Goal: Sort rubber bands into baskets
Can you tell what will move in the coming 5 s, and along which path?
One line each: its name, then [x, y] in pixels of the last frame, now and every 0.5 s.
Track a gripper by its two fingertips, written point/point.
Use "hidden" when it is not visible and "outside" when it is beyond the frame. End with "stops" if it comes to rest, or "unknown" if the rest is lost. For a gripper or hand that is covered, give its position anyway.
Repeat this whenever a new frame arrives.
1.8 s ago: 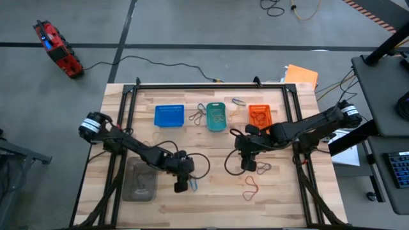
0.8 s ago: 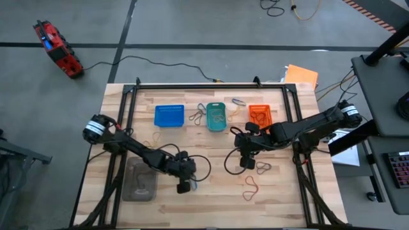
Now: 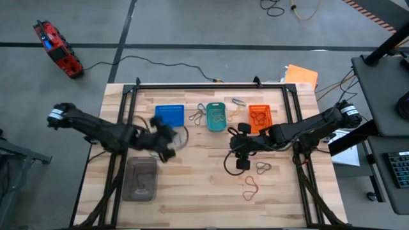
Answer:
robot's left gripper: [177, 132]/[177, 132] [163, 110]/[163, 110] [166, 109]/[166, 109] [168, 109]/[168, 109] [168, 106]/[168, 106] [169, 109]/[169, 109] [171, 109]/[171, 109] [170, 106]/[172, 110] [171, 108]/[174, 114] [171, 105]/[173, 110] [174, 113]/[174, 113]
robot's right gripper: [230, 151]/[230, 145] [225, 143]/[225, 138] [222, 134]/[223, 129] [221, 122]/[223, 117] [219, 103]/[221, 99] [222, 104]/[224, 100] [222, 106]/[225, 101] [222, 106]/[225, 101] [222, 107]/[225, 102] [221, 109]/[224, 104] [221, 111]/[224, 106]

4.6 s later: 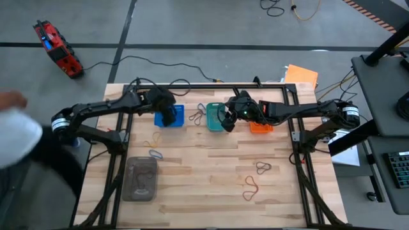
robot's left gripper: [171, 104]/[173, 108] [174, 115]/[174, 115] [170, 129]/[170, 129] [163, 139]/[163, 139] [158, 139]/[158, 139] [158, 138]/[158, 138] [158, 138]/[159, 139] [157, 140]/[159, 141] [159, 141]/[159, 142] [164, 146]/[164, 146] [161, 141]/[161, 141]
robot's right gripper: [221, 110]/[224, 104] [221, 111]/[224, 106] [222, 111]/[224, 106] [222, 111]/[224, 107] [222, 115]/[224, 110] [221, 116]/[223, 112] stops

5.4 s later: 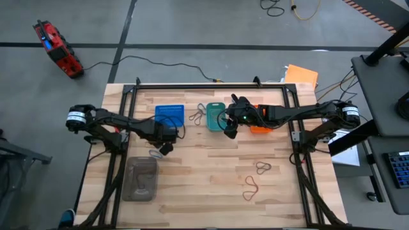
yellow rubber band: [153, 140] [153, 140] [153, 140] [153, 140] [153, 140] [153, 140] [153, 140] [153, 140] [153, 140] hidden [185, 146]
robot's left gripper: [156, 139]/[158, 141] [157, 140]/[160, 143] [158, 143]/[160, 144] [164, 144]/[164, 144] [171, 145]/[171, 145] [170, 144]/[170, 144] [166, 144]/[169, 147] [166, 146]/[169, 150] [169, 150]/[169, 150] [177, 147]/[177, 147] [186, 144]/[186, 144]
robot's right gripper: [222, 118]/[224, 113] [222, 118]/[224, 113] [222, 118]/[224, 113] [222, 118]/[224, 113] [222, 119]/[224, 114] [221, 122]/[223, 117] [221, 122]/[223, 117] [221, 122]/[223, 116] [221, 122]/[223, 116] [221, 123]/[223, 118] [217, 128]/[218, 123]

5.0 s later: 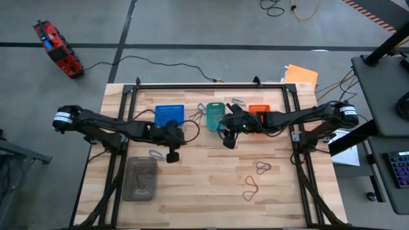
yellow rubber band: [185, 146] [192, 143] [193, 138] [194, 138] [195, 143] [197, 146] [198, 145] [199, 145] [199, 145] [200, 142] [201, 140]
robot's left gripper: [186, 144]/[186, 144] [193, 139]/[193, 139] [194, 134]/[194, 134] [194, 133]/[194, 133] [187, 137]/[187, 138] [193, 141]/[194, 145] [196, 142]/[197, 146] [196, 145]/[196, 147] [197, 144]/[197, 144] [200, 141]/[200, 141] [201, 135]/[201, 135]
robot's right gripper: [217, 128]/[218, 123] [205, 135]/[205, 128] [197, 139]/[198, 129] [195, 136]/[195, 131] [206, 132]/[206, 132] [219, 126]/[219, 126] [222, 127]/[222, 127] [221, 127]/[221, 127] [220, 130]/[220, 130] [213, 137]/[214, 132] [202, 142]/[203, 133]

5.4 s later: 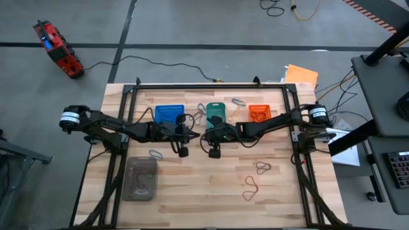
yellow rubber band: [201, 139] [201, 140] hidden hidden hidden [217, 116] stops
robot's left gripper: [200, 135]/[200, 135] [199, 130]/[199, 135] [191, 123]/[193, 130] [191, 125]/[192, 132] [191, 125]/[192, 132] [191, 125]/[192, 132] [190, 126]/[191, 132] [190, 125]/[192, 132] [190, 125]/[192, 132] [190, 124]/[191, 131] [182, 124]/[183, 131]
robot's right gripper: [201, 138]/[201, 137] [202, 136]/[202, 136] [209, 112]/[209, 112] [219, 103]/[219, 103] [216, 108]/[216, 108] [213, 113]/[215, 110] [221, 126]/[222, 120] [231, 152]/[232, 148] [250, 162]/[253, 159] [252, 164]/[257, 160] [255, 168]/[260, 163]

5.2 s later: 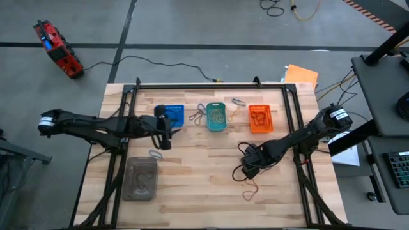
dark brown rubber band: [263, 167] [263, 167] [263, 167] hidden [216, 151] [208, 148] [204, 145] [203, 142] [198, 142] [179, 152] [159, 164]
robot's left gripper: [180, 121]/[181, 129] [179, 120]/[180, 127] [183, 131]/[182, 138] [192, 135]/[191, 143] [194, 139]/[193, 147] [196, 137]/[195, 146] [204, 134]/[203, 145] [208, 138]/[208, 143] [204, 141]/[204, 141] [183, 155]/[183, 155] [150, 163]/[150, 163]
robot's right gripper: [253, 169]/[258, 165] [255, 168]/[257, 167] [248, 162]/[248, 162] [226, 155]/[226, 155] [216, 148]/[216, 148] [209, 144]/[209, 144] [204, 140]/[204, 140] [203, 137]/[203, 137] [204, 135]/[204, 133] [207, 135]/[208, 126] [207, 133]/[208, 124]

